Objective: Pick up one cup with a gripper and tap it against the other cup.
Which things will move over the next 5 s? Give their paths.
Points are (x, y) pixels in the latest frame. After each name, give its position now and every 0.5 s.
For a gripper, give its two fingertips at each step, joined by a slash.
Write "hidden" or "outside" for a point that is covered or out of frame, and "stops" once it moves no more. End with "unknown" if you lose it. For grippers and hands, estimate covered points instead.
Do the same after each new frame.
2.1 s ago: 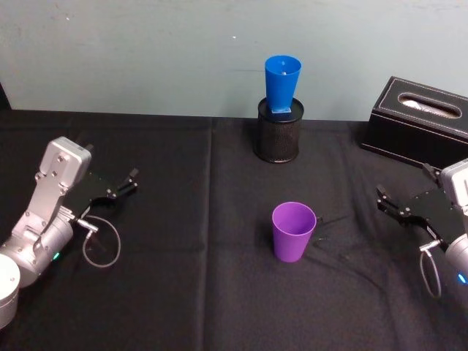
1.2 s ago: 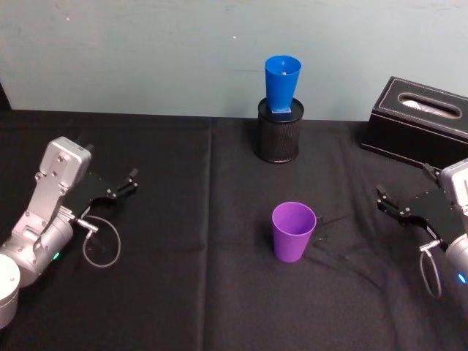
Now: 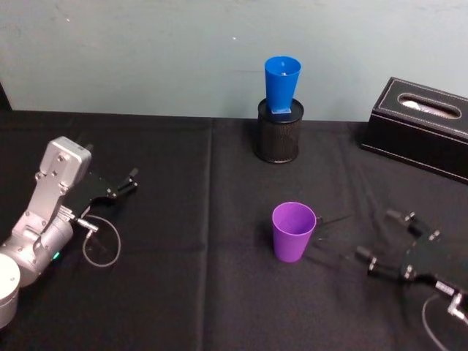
purple plastic cup: (293, 231) (293, 231) (293, 231) (293, 231) (293, 230) (295, 224) (302, 191) (307, 150) (306, 143) stops
robot's right gripper: (358, 250)/(387, 216) (315, 277)/(336, 236) (290, 248)/(314, 214) (273, 237)/(298, 206) (271, 234)/(295, 204) (273, 230)/(292, 207) (281, 190)/(301, 166) (283, 143)/(304, 122) (283, 138)/(304, 118) stops

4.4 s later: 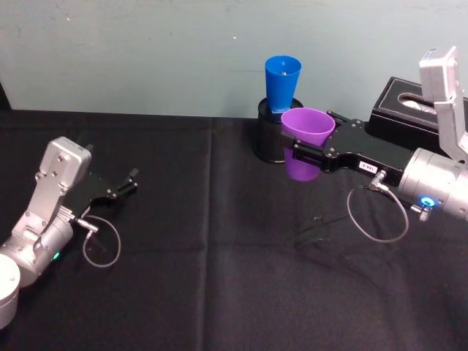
purple plastic cup: (306, 143) (306, 143) (306, 143) (306, 143) (306, 143) (306, 143) (306, 143) (306, 143) (306, 143) (303, 136) (295, 118)
robot's right gripper: (283, 138)/(304, 117) (283, 138)/(304, 117) (283, 138)/(304, 117) (283, 138)/(304, 117) (283, 138)/(304, 117) (283, 138)/(304, 117) (283, 138)/(304, 117) (283, 138)/(304, 117) (283, 138)/(304, 117) (283, 138)/(304, 117) (277, 121)/(299, 103)

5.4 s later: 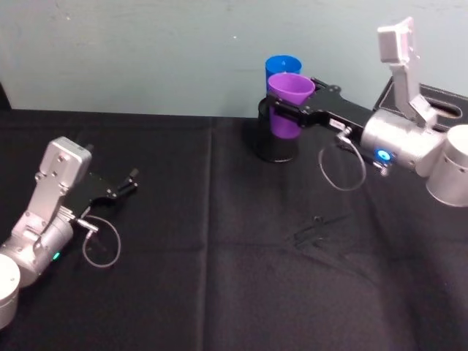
purple plastic cup: (289, 104) (287, 94) (285, 83) (284, 74) (286, 68) (287, 66) stops
robot's right gripper: (268, 98)/(290, 83) (266, 80)/(288, 67) (265, 72)/(287, 59) (264, 66)/(287, 54) (267, 59)/(290, 47) stops

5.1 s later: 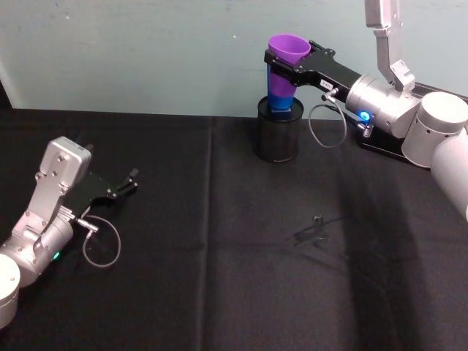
purple plastic cup: (286, 64) (286, 64) (286, 64) (285, 64) (287, 74) (292, 93) (308, 145) (309, 184) (308, 196) (307, 208) (306, 214)
robot's right gripper: (267, 56)/(290, 44) (267, 56)/(290, 44) (267, 56)/(290, 44) (267, 56)/(290, 44) (265, 57)/(287, 45) (272, 86)/(292, 71) (286, 139)/(305, 120) (288, 180)/(307, 159) (287, 200)/(306, 178) (286, 208)/(306, 188) (286, 212)/(305, 193)

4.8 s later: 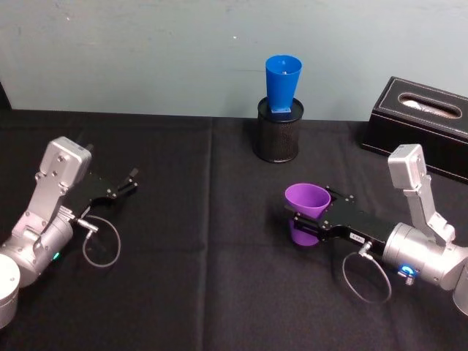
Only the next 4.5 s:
robot's right gripper: (286, 210)/(306, 191) (286, 212)/(305, 194) (285, 213)/(306, 193) (283, 216)/(309, 191) (283, 208)/(311, 180) (300, 163)/(334, 142) (345, 141)/(389, 132) (350, 152)/(394, 142) stops

